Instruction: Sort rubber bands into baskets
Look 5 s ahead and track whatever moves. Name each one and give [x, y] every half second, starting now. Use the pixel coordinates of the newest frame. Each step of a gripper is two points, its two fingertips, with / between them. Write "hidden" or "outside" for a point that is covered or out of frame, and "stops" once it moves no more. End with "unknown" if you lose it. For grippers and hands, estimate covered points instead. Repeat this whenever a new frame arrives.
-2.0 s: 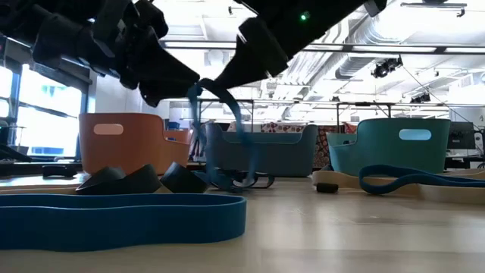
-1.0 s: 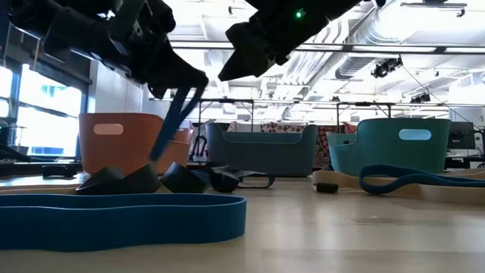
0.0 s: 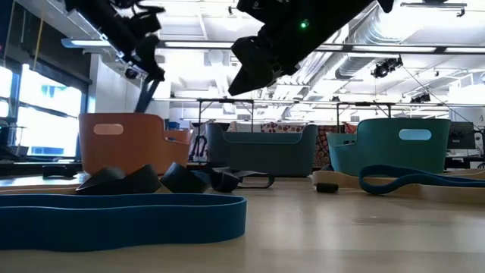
orange basket: [134, 145] [134, 145] [133, 145] [128, 144] [124, 143] [128, 143] [137, 144] [142, 145] stops
robot's left gripper: [165, 80]/[165, 80] [161, 118]/[161, 118] [164, 131]/[166, 132] [168, 112]/[170, 113] [110, 120]/[102, 118] [118, 120]/[113, 123] [146, 120]/[146, 121] [148, 115]/[146, 117] [141, 85]/[136, 87] [91, 99]/[85, 98] [65, 136]/[61, 141]
robot's right gripper: [232, 91]/[242, 86] [232, 93]/[242, 88] [231, 97]/[240, 92] [235, 108]/[243, 102] [237, 109]/[245, 104] [238, 111]/[246, 105] stops

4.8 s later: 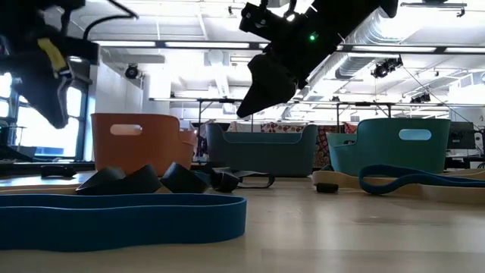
small black rubber band: [58, 171] [58, 171] [58, 171] [58, 171] [51, 170] [72, 153] [147, 108] [200, 103] [238, 112] [242, 129] hidden
robot's left gripper: [68, 124]/[63, 127] [68, 146]/[64, 153] [68, 156]/[68, 165] [64, 166]/[62, 176] [60, 172]/[59, 173] [59, 154]/[59, 154] [147, 100]/[147, 100] [211, 85]/[211, 85] [240, 108]/[240, 108] [244, 128]/[245, 128] [241, 124]/[242, 125]
robot's right gripper: [240, 113]/[247, 107] [240, 113]/[247, 108] [240, 114]/[247, 108] [241, 114]/[247, 108] [241, 114]/[247, 108] [243, 110]/[250, 104] [263, 117]/[267, 112] [263, 117]/[263, 117] [266, 115]/[266, 115] stops

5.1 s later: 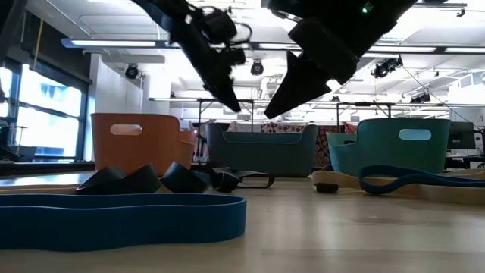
black rubber band: hidden hidden hidden hidden hidden hidden hidden hidden [42, 158] [133, 118] [215, 87]
robot's left gripper: [239, 113]/[239, 113] [194, 83]/[194, 83] [79, 51]/[79, 51] outside outside outside outside outside [67, 136]/[66, 136] [185, 76]/[185, 76] [219, 62]/[219, 62]
robot's right gripper: [269, 114]/[269, 114] [233, 109]/[233, 109] [229, 108]/[229, 108] [234, 112]/[234, 112] [234, 112]/[234, 112] [234, 112]/[234, 112] [234, 111]/[234, 111] [238, 109]/[238, 109] [256, 113]/[256, 113] [245, 117]/[245, 117] [286, 110]/[286, 110]

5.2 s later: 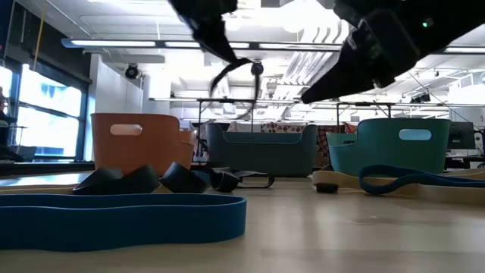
black rubber band: [234, 89] [258, 112] [254, 138] hidden hidden hidden hidden hidden hidden hidden hidden
tan rubber band: [456, 174] [456, 174] [456, 174] [456, 174] [456, 174] [456, 174] [456, 174] [456, 174] [453, 172] [411, 152] [364, 108]
robot's left gripper: [235, 64]/[235, 64] [257, 91]/[257, 91] [254, 125]/[254, 125] [259, 123]/[260, 122] [281, 113]/[282, 109] [308, 97]/[308, 94] [321, 91]/[320, 87] [310, 119]/[309, 119] [310, 128]/[310, 128] [279, 96]/[279, 96] [233, 88]/[233, 88]
robot's right gripper: [302, 99]/[302, 99] [305, 98]/[305, 98] [305, 98]/[305, 98] [306, 99]/[306, 99] [321, 88]/[321, 88] [374, 119]/[375, 121] [442, 154]/[442, 151] [459, 185]/[459, 179] [457, 187]/[456, 187] [407, 148]/[407, 148] [339, 78]/[339, 78]

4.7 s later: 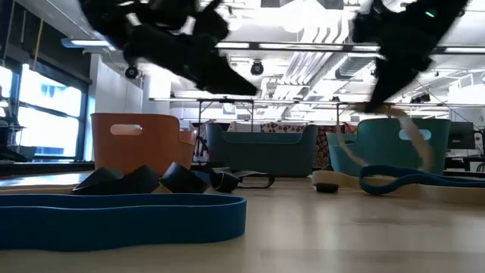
tan rubber band: [385, 140] [349, 87] [361, 138] hidden hidden hidden hidden hidden hidden hidden hidden
small black rubber band: [253, 180] [253, 180] [253, 180] [253, 180] [253, 180] [253, 180] [253, 180] [253, 180] [248, 152] [240, 105] [259, 128]
robot's left gripper: [259, 92]/[259, 92] [223, 94]/[223, 94] [219, 95]/[219, 95] [219, 94]/[219, 94] [219, 94]/[219, 94] [213, 108]/[213, 108] [200, 122]/[200, 122] [195, 121]/[195, 121] [188, 128]/[188, 128] [189, 124]/[189, 124] [190, 121]/[190, 121]
robot's right gripper: [368, 115]/[368, 115] [340, 72]/[340, 72] [363, 127]/[363, 127] [369, 156]/[369, 156] [346, 134]/[354, 133] [321, 97]/[325, 100] [281, 102]/[283, 111] [249, 166]/[253, 159] [258, 182]/[259, 179] [247, 112]/[247, 112] [263, 131]/[263, 131]

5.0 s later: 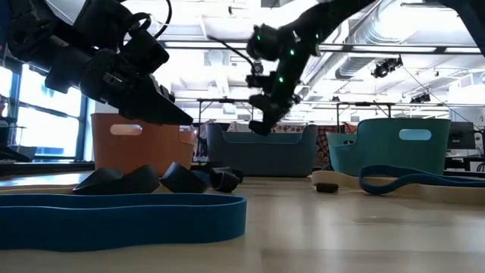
small black rubber band: [259, 128] [273, 144] hidden hidden hidden hidden hidden hidden hidden hidden hidden
tan rubber band: [356, 180] [356, 180] [356, 180] [356, 180] [356, 180] [356, 180] [356, 180] [345, 166] [326, 143] [307, 119] [321, 107]
robot's right gripper: [263, 131]/[263, 131] [272, 150]/[272, 150] [276, 158]/[277, 158] [255, 134]/[259, 133] [269, 115]/[269, 115] [327, 130]/[327, 131] [368, 170]/[367, 171] [372, 190]/[371, 190] [349, 150]/[349, 150] [311, 90]/[311, 90] [312, 82]/[312, 82]

